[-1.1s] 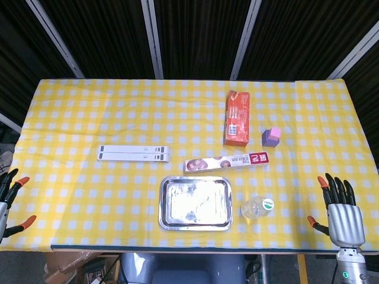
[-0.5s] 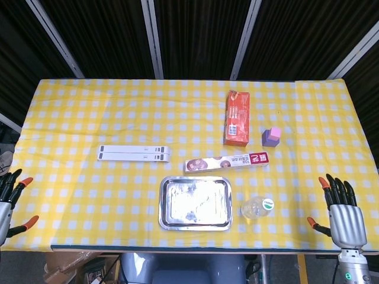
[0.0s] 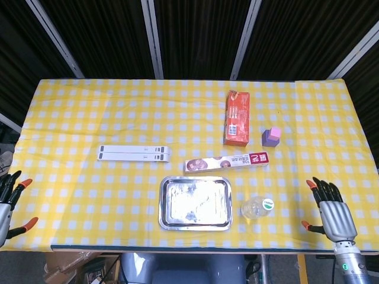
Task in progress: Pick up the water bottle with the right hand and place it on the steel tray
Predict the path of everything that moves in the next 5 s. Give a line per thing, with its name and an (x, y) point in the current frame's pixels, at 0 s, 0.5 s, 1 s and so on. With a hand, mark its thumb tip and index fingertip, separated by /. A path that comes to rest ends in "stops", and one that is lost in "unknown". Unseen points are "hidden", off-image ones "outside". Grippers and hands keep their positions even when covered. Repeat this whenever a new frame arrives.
clear plastic water bottle: (256, 208) (256, 208) (256, 208) (257, 207) (260, 204) (253, 202) (251, 190) (280, 163) (280, 167) (259, 187) (264, 183)
right hand: (302, 221)/(307, 180) (281, 225)/(284, 184) (263, 225)/(267, 185) (252, 226)/(253, 189) (248, 212)/(249, 194) (238, 209)/(240, 193) (236, 197)/(239, 180) (259, 171)/(264, 150) (259, 175)/(263, 155) (243, 195)/(245, 180) (243, 192)/(245, 174)

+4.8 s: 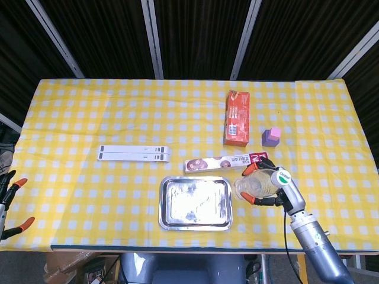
clear plastic water bottle: (261, 184) (268, 181) (258, 191) (233, 194) (218, 194) (283, 187) (265, 194) (212, 200) (198, 200) (197, 204) (197, 209)
right hand: (241, 193)/(243, 175) (247, 190)/(250, 173) (241, 198)/(243, 183) (218, 203)/(220, 186) (203, 204)/(205, 187) (265, 193)/(269, 178) (249, 201)/(253, 186) (199, 208)/(202, 193) (185, 207)/(188, 193) (186, 213)/(189, 194) (196, 218)/(201, 179)

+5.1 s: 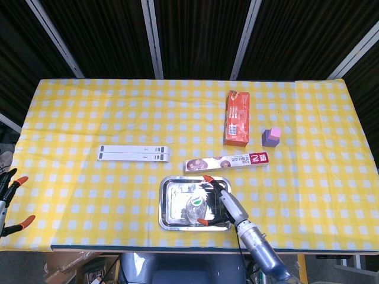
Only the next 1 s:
right hand: (198, 220)/(203, 176) (268, 235)/(265, 189) (300, 211)/(302, 169)

